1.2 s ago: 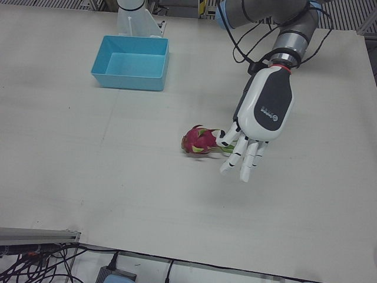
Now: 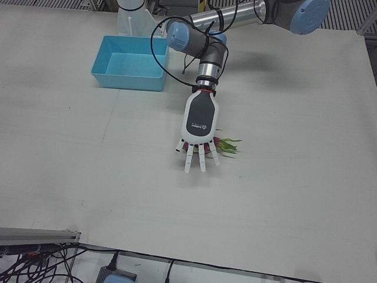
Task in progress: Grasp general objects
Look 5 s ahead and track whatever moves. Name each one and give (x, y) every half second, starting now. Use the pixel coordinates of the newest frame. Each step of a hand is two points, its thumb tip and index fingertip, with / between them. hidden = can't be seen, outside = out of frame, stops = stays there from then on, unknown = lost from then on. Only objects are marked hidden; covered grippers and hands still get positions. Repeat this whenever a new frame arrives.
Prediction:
pink dragon fruit: (204, 141) (204, 140) (203, 138) (203, 137) (204, 137) (202, 134) (199, 129) (185, 120) (160, 106) (137, 80) (118, 44)
white five-fingered robot hand: (193, 136)/(177, 151) (192, 134)/(178, 151) (192, 133)/(178, 151) (192, 131)/(178, 150) (194, 130)/(180, 150) (193, 128)/(181, 146) (191, 124)/(180, 140) (177, 116)/(165, 129) (151, 102)/(137, 113) (128, 77)/(111, 84) (111, 42)/(93, 45)

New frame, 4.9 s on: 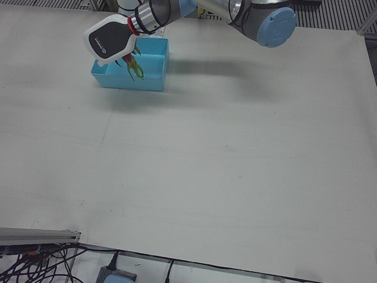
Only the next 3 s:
pink dragon fruit: (121, 49) (110, 32) (117, 37) (134, 56) (136, 58) stops
white five-fingered robot hand: (114, 46)/(96, 50) (104, 29)/(85, 32) (97, 21)/(78, 21) (93, 18)/(73, 14) (112, 63)/(94, 65) (132, 109)/(116, 118) (143, 136)/(128, 147)

